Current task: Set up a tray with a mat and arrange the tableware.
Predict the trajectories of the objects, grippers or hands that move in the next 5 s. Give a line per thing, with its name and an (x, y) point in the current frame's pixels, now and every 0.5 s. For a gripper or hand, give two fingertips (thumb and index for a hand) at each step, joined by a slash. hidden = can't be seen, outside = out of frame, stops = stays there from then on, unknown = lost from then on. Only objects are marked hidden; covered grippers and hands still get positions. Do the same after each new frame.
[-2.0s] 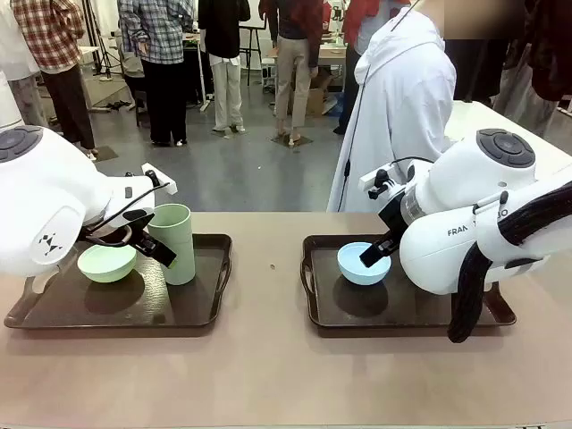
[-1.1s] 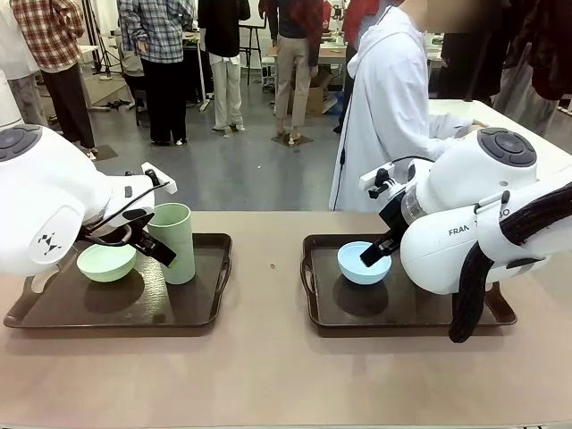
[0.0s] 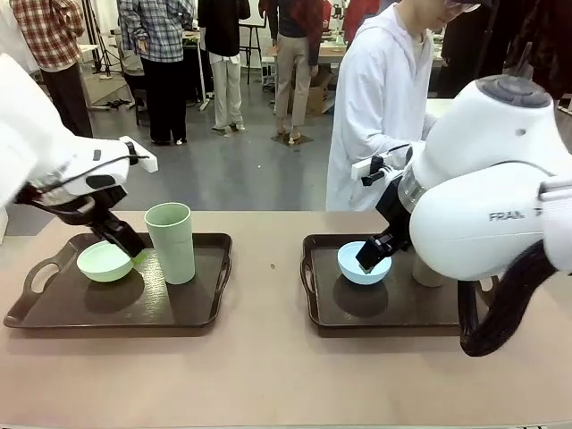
beige cloth mat: hidden (427, 152) (385, 165) (359, 177) (373, 188) (379, 187) (381, 190) (380, 191) (373, 191) (366, 190) (370, 177)
hand on the left: outside (417, 155)/(415, 161) (366, 162)/(363, 170) (333, 168)/(328, 176) (344, 177)/(338, 185) (349, 173)/(343, 182) (352, 177)/(345, 185) (350, 178)/(343, 187) (342, 177)/(336, 186) (335, 183)/(329, 192) (347, 150)/(341, 160)
hand on the right: outside (438, 138)/(448, 142) (403, 147)/(411, 153) (386, 163)/(393, 167) (402, 173)/(410, 180) (409, 173)/(417, 179) (412, 178)/(420, 183) (412, 179)/(419, 185) (403, 178)/(410, 183) (394, 174)/(402, 179) (405, 174)/(408, 183)
robot's left gripper: (138, 259)/(107, 236) (111, 273)/(74, 253) (112, 272)/(76, 256) (83, 210)/(56, 225) (3, 204)/outside outside outside outside outside outside (8, 203)/outside
robot's right gripper: (402, 248)/(366, 269) (448, 272)/(401, 283) (454, 268)/(407, 276) (537, 246)/(502, 224) outside/(569, 249) outside/(562, 259) outside/(567, 261) outside/(566, 261) outside/(566, 261) outside/(567, 261) outside/(551, 244)

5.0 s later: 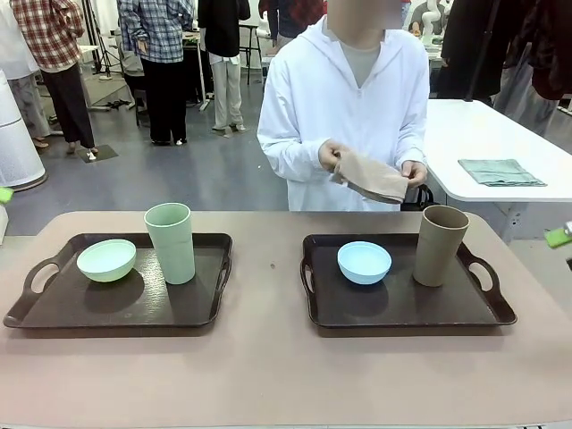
beige cloth mat: (370, 177) (349, 174) (362, 177) (368, 179) (364, 183) (360, 187) (367, 183) (380, 177) (377, 178) (373, 178) (368, 179)
hand on the left: (347, 150)/(341, 160) (362, 137)/(359, 145) (374, 143)/(368, 150) (377, 138)/(372, 149) (373, 143)/(364, 154) (368, 150)/(360, 158) (357, 150)/(351, 160) (335, 148)/(332, 157) outside outside outside
hand on the right: (405, 174)/(408, 183) (380, 147)/(372, 161) (382, 137)/(378, 148) (381, 141)/(378, 149) (376, 143)/(376, 154) (373, 146)/(373, 156) (389, 147)/(392, 156) (423, 145)/(432, 153) (425, 161)/(434, 168) (427, 178)/(435, 183) (417, 181)/(416, 189)
robot's left gripper: (8, 203)/outside (117, 156)/(86, 170) (247, 211)/(206, 204) (273, 222)/(231, 214) (285, 224)/(244, 216) (321, 215)/(279, 208) (336, 218)/(295, 210) (334, 215)/(293, 208) (335, 229)/(295, 218) (336, 235)/(297, 225) (338, 238)/(299, 229)
robot's right gripper: outside/(551, 244) (556, 219)/(534, 210) (520, 222)/(508, 233) (519, 226)/(509, 238) (520, 216)/(514, 232) (495, 208)/(506, 230) (471, 220)/(489, 244) (473, 220)/(491, 244) (471, 234)/(485, 256) (453, 241)/(469, 265) (441, 245)/(457, 269)

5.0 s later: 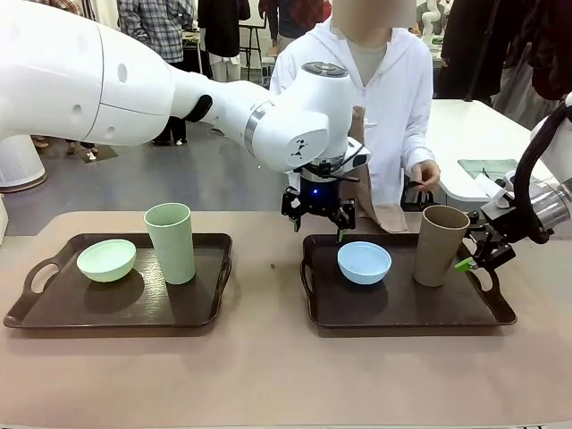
light blue bowl: (364, 263) (364, 263) (364, 263) (364, 263) (364, 263) (362, 265) (361, 254) (364, 195) (363, 177) stops
brown cup: (440, 245) (440, 245) (436, 245) (435, 245) (434, 245) (435, 245) (442, 230) (464, 176) (471, 156) stops
beige cloth mat: (368, 179) (370, 182) (371, 187) (374, 189) (373, 189) (372, 190) (371, 185) (379, 160) (375, 133) (387, 186) (402, 241)
hand on the left: outside (366, 124)/(362, 131) (370, 131)/(363, 139) (374, 131)/(367, 145) (365, 135)/(362, 149) (369, 139)/(366, 150) outside (299, 112)/(299, 123) (288, 76)/(290, 87) (302, 144)/(300, 154) (314, 230)/(313, 243)
hand on the right: (417, 181)/(416, 189) (376, 146)/(373, 155) (374, 137)/(371, 145) (379, 137)/(379, 146) (374, 138)/(371, 146) (375, 139)/(373, 151) (399, 137)/(398, 145) (445, 113)/(453, 118) (463, 67)/(458, 76) (482, 142)/(479, 152) (514, 228)/(518, 241)
robot's left gripper: (338, 238)/(299, 229) (342, 245)/(304, 236) (351, 251)/(313, 244) (352, 264)/(322, 262) (347, 265)/(328, 264) (339, 263)/(337, 263) (334, 263)/(332, 263) (334, 188)/(332, 188) (331, 176)/(329, 176) stops
robot's right gripper: (441, 245)/(457, 269) (431, 244)/(445, 267) (420, 253)/(434, 277) (421, 257)/(432, 275) (421, 258)/(431, 275) (423, 265)/(425, 269) (423, 248)/(436, 268) (445, 187)/(461, 210) (448, 176)/(466, 199) stops

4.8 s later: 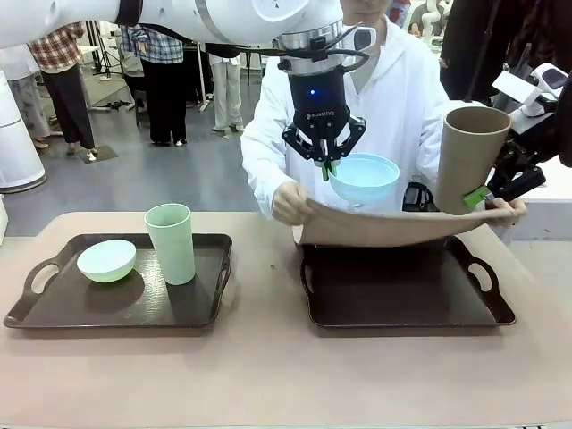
light blue bowl: (364, 178) (364, 178) (364, 177) (365, 177) (365, 177) (365, 196) (366, 228) (364, 237) (365, 239) (363, 243) (361, 249)
brown cup: (470, 159) (471, 159) (472, 158) (472, 158) (472, 158) (466, 175) (457, 202) (452, 206) (455, 211) (447, 226) (438, 239)
beige cloth mat: (398, 225) (409, 265) (408, 285) (406, 292) stops
hand on the left: (313, 205)/(309, 214) (316, 268)/(319, 287) (316, 238)/(304, 259) (310, 225)/(295, 243) (303, 215)/(294, 226) outside outside outside outside outside outside
hand on the right: (496, 202)/(493, 215) (540, 267)/(556, 280) (479, 242)/(493, 249) (448, 226)/(458, 229) (410, 216)/(417, 220) outside outside outside outside (374, 206)/(379, 212) (379, 191)/(380, 200)
robot's left gripper: (332, 176)/(330, 176) (332, 176)/(330, 176) (332, 176)/(330, 176) (332, 176)/(330, 176) (332, 176)/(330, 176) (332, 189)/(330, 189) (338, 225)/(336, 225) (337, 238)/(336, 238) (338, 239)/(336, 239) (338, 243)/(336, 243) (336, 247)/(335, 247)
robot's right gripper: (448, 178)/(466, 201) (449, 178)/(467, 201) (449, 177)/(467, 201) (449, 177)/(467, 201) (449, 177)/(467, 201) (449, 186)/(467, 209) (439, 215)/(453, 235) (437, 221)/(449, 239) (438, 225)/(451, 244) (431, 239)/(445, 259) (423, 249)/(438, 269)

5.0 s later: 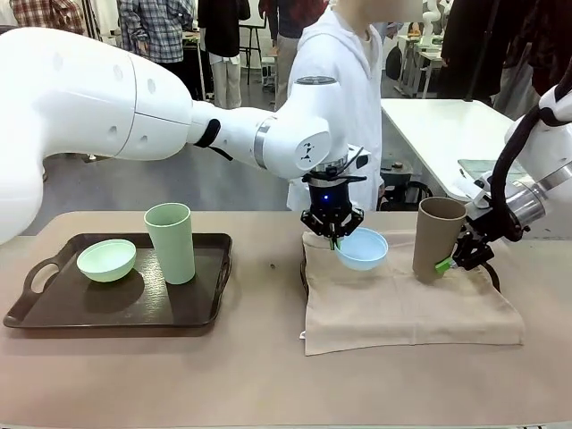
teal cloth mat: (500, 173) (500, 173) (500, 173) (501, 172) (502, 170) (502, 165) hidden hidden (436, 147) (399, 157) (335, 158)
hand on the left: outside (427, 190)/(429, 198) (473, 164)/(478, 169) outside outside outside outside outside (429, 144)/(428, 151) (383, 149)/(378, 157) (316, 145)/(310, 154)
hand on the right: (379, 191)/(380, 200) (400, 162)/(410, 165) (429, 143)/(438, 140) (456, 149)/(465, 145) (478, 154)/(486, 148) outside outside outside (434, 133)/(443, 139) (409, 143)/(416, 150) (355, 146)/(361, 154)
robot's left gripper: (336, 247)/(335, 247) (346, 255)/(325, 254) (348, 254)/(324, 254) (355, 250)/(317, 250) (343, 230)/(302, 227) (305, 203)/(261, 197) (269, 190)/(222, 184) (275, 195)/(228, 188) (275, 194)/(228, 187) (274, 194)/(228, 188) (209, 194)/(166, 198)
robot's right gripper: (423, 249)/(438, 269) (422, 249)/(439, 272) (427, 248)/(445, 272) (451, 238)/(466, 260) (490, 228)/(490, 245) (499, 217)/(479, 230) (465, 172)/(433, 182) (466, 182)/(436, 192) (466, 182)/(436, 192) (467, 182)/(436, 192) (528, 200)/(487, 202)

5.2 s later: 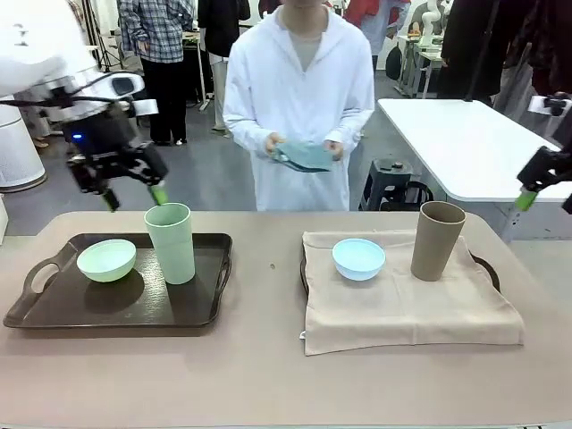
teal cloth mat: (302, 156) (240, 153) (200, 156) (176, 168) (166, 183) (147, 187) (142, 185) (137, 185) (134, 185) (145, 181) (162, 174)
hand on the left: (284, 140)/(277, 150) (228, 132)/(220, 139) (195, 135)/(185, 142) (169, 144)/(160, 150) (150, 160)/(141, 165) (124, 170)/(109, 176) (114, 168)/(98, 175) (107, 168)/(91, 176) (105, 168)/(88, 175) (116, 166)/(100, 173) (133, 157)/(119, 164)
hand on the right: (325, 145)/(332, 154) (265, 149)/(269, 158) (220, 158)/(222, 166) (195, 173)/(197, 181) (194, 185)/(198, 194) (183, 183)/(189, 190) (180, 177)/(186, 185) (177, 175)/(183, 183) (176, 174)/(181, 182) (186, 170)/(191, 178) (203, 166)/(207, 174)
robot's left gripper: (168, 202)/(126, 208) (145, 204)/(102, 210) (91, 190)/(54, 211) (27, 198)/(16, 229) (20, 196)/(19, 230) (15, 188)/(14, 224) stops
robot's right gripper: (561, 209)/(517, 206) outside/(532, 207) outside outside outside outside stops

